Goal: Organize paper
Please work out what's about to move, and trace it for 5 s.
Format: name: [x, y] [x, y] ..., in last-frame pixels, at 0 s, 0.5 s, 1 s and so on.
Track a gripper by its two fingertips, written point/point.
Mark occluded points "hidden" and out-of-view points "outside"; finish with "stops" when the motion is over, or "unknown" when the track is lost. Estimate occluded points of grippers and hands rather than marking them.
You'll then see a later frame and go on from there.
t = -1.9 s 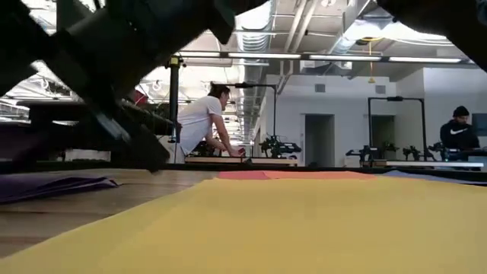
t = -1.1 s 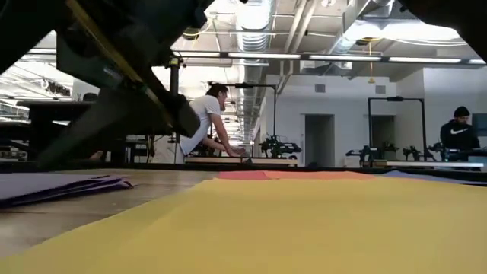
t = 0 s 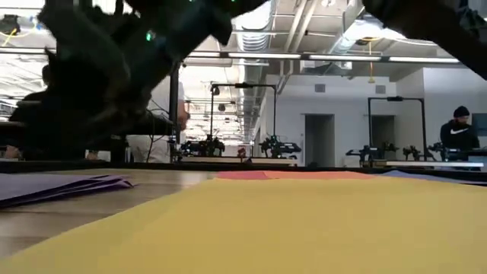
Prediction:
stack of purple paper: [53, 188] [59, 189] [70, 189] [70, 189] [70, 189] [70, 189] [68, 195] [64, 202] [63, 201] [62, 199] [64, 196]
right gripper: [24, 154]/[34, 155] [113, 185]/[135, 181] [155, 156]/[168, 161] [167, 161]/[176, 162] [167, 160]/[173, 161] [114, 136]/[121, 138] [55, 190]/[66, 192] [101, 195]/[113, 197] [119, 188]/[130, 190] [121, 182]/[134, 185] [65, 211]/[78, 214]

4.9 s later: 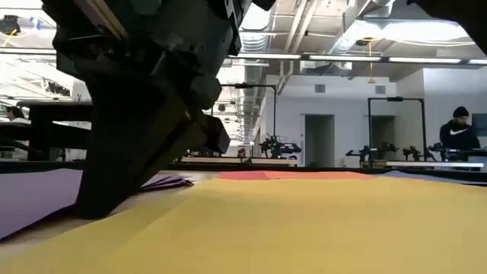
stack of purple paper: [62, 197] [72, 190] [72, 190] [72, 190] [72, 190] [70, 188] stops
right gripper: [81, 215]/[96, 218] [0, 194]/[8, 198] [12, 210]/[26, 214] [29, 218]/[46, 222] [49, 207]/[63, 210] [10, 196]/[17, 199] [25, 193]/[32, 196] [57, 193]/[65, 195] [89, 192]/[99, 194] [86, 186]/[97, 188] [65, 144]/[75, 147]

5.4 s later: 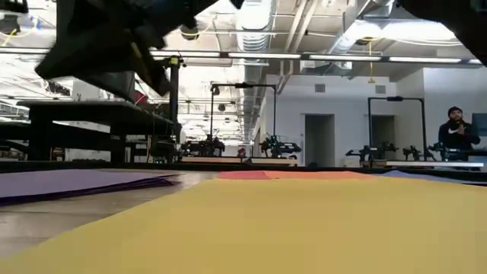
stack of purple paper: [70, 185] [70, 185] [70, 185] [70, 186] [70, 186] [70, 186] [77, 186] [90, 181] [97, 176] stops
left gripper: outside outside outside outside outside outside [84, 181]/[94, 181] [102, 177]/[110, 177] [122, 174]/[130, 174] [126, 145]/[133, 145] [108, 124]/[115, 124]
right gripper: [38, 72]/[46, 78] [14, 141]/[24, 145] outside outside outside outside outside outside outside outside [289, 14]/[294, 16]

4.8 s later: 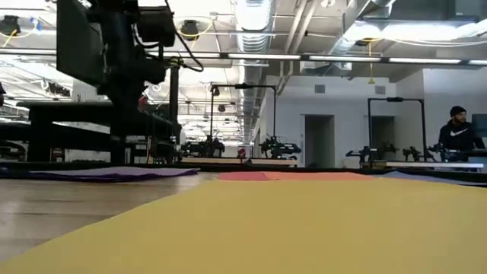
left gripper: [124, 117]/[132, 117] [93, 138]/[100, 138] [74, 160]/[80, 159] [54, 167]/[62, 167] [52, 167]/[60, 167] [52, 166]/[60, 166] [54, 165]/[62, 165] [72, 149]/[79, 149] [82, 124]/[88, 123] [55, 109]/[62, 109] [27, 95]/[35, 94]
right gripper: outside [279, 33]/[283, 35] [260, 74]/[265, 76] [258, 99]/[263, 100] [189, 154]/[195, 156] [150, 177]/[158, 179] [154, 172]/[161, 173] [175, 141]/[182, 143] [193, 117]/[199, 119] [192, 132]/[198, 134] [192, 148]/[196, 150]

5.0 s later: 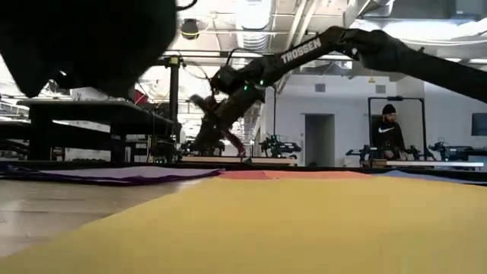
stack of purple paper: [108, 176] [108, 176] [108, 176] [103, 176] [98, 176] [93, 175] stops
left gripper: [27, 95]/[35, 94] [39, 89]/[46, 88] [116, 73]/[122, 71] [115, 112]/[121, 110] [114, 150]/[121, 150] [108, 174]/[116, 174] [110, 171]/[118, 171] [132, 156]/[140, 157] [182, 113]/[200, 117] [217, 79]/[240, 87] [185, 102]/[200, 112]
right gripper: [192, 148]/[196, 150] [174, 100]/[177, 106] [228, 39]/[233, 42] [242, 32]/[246, 35] [256, 26]/[260, 29] [264, 21]/[268, 24] [264, 21]/[268, 24] [276, 25]/[282, 28] [333, 40]/[348, 44] [381, 67]/[401, 71] [393, 137]/[401, 139]

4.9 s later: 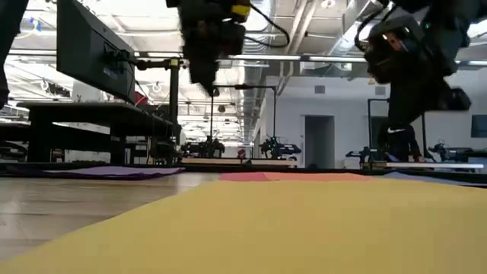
yellow paper sheet: [283, 230] [283, 230] [275, 230] [273, 231] [273, 231] [273, 231] [271, 231] [250, 230] [240, 229] stops
left gripper: [195, 83]/[212, 96] [148, 176]/[153, 174] [150, 187]/[157, 186] [118, 177]/[124, 176] [175, 122]/[187, 113] [193, 139]/[217, 138] [202, 204]/[212, 201] [150, 200]/[161, 199] [162, 159]/[170, 158] [87, 178]/[97, 178] [50, 189]/[65, 189]
right gripper: [390, 127]/[399, 129] [403, 179]/[412, 180] [382, 180]/[397, 180] [387, 155]/[396, 157] outside outside outside outside outside [461, 210]/[479, 215] [441, 209]/[462, 215]

